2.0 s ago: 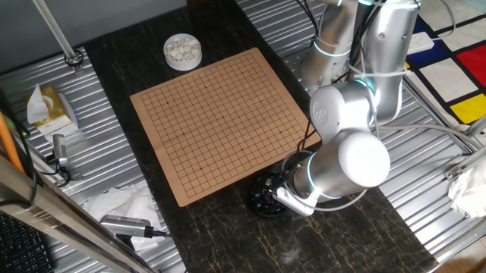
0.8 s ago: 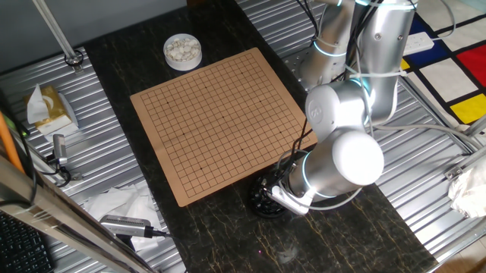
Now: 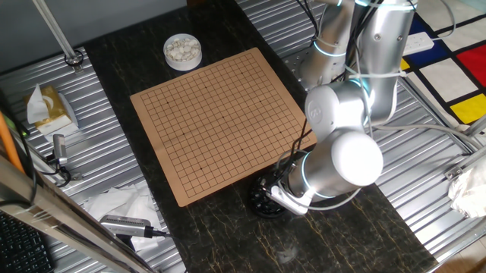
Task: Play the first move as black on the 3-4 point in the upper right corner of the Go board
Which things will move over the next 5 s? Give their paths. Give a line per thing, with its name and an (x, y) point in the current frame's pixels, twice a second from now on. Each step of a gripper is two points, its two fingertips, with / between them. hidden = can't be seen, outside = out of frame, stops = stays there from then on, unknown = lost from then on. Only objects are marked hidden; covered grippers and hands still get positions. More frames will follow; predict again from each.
black Go stone: (264, 196) (265, 192) (270, 188) (270, 184) (267, 180) (264, 175) (261, 178) (259, 181) (256, 182) (250, 179) (242, 174)
gripper: (269, 199)/(268, 199) (271, 197)/(270, 196) (274, 196)/(273, 195) (277, 191)/(276, 191) (272, 190)/(271, 190) (266, 189)/(265, 189) (261, 187)/(260, 186) (261, 186)/(260, 186) (262, 186)/(261, 185) (256, 180)/(255, 180) (239, 170)/(238, 169)

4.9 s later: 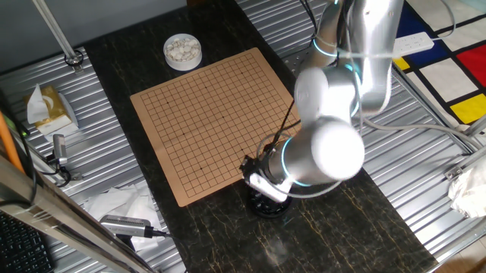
black Go stone: (245, 177) (230, 159) (226, 151) (226, 151) (225, 150) (222, 149) (215, 139) (204, 122) (198, 114) stops
gripper: (248, 177)/(247, 176) (230, 157)/(229, 157) (225, 150)/(224, 150) (226, 151)/(225, 151) (227, 151)/(226, 151) (225, 150)/(225, 150) (217, 142)/(216, 141) (204, 120)/(203, 120) (197, 116)/(196, 115) stops

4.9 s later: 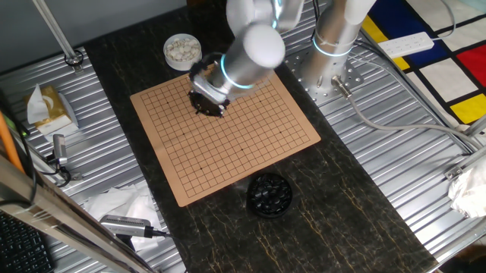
black Go stone: (197, 112) (197, 112) (197, 113) (190, 112) (180, 107) stops
gripper: (198, 113)/(197, 112) (198, 115)/(197, 114) (198, 114)/(197, 113) (191, 112)/(191, 111) (180, 106)/(180, 105) (178, 111)/(177, 111) (179, 110)/(179, 109) stops

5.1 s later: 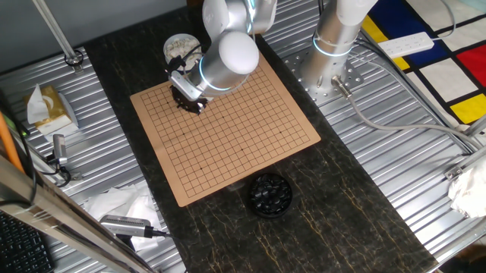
black Go stone: (178, 106) (172, 107) (166, 105) (159, 102) stops
gripper: (179, 106)/(179, 106) (174, 107)/(173, 107) (169, 103)/(168, 102) (161, 102)/(160, 101) (159, 101)/(158, 100) (158, 102)/(157, 101) stops

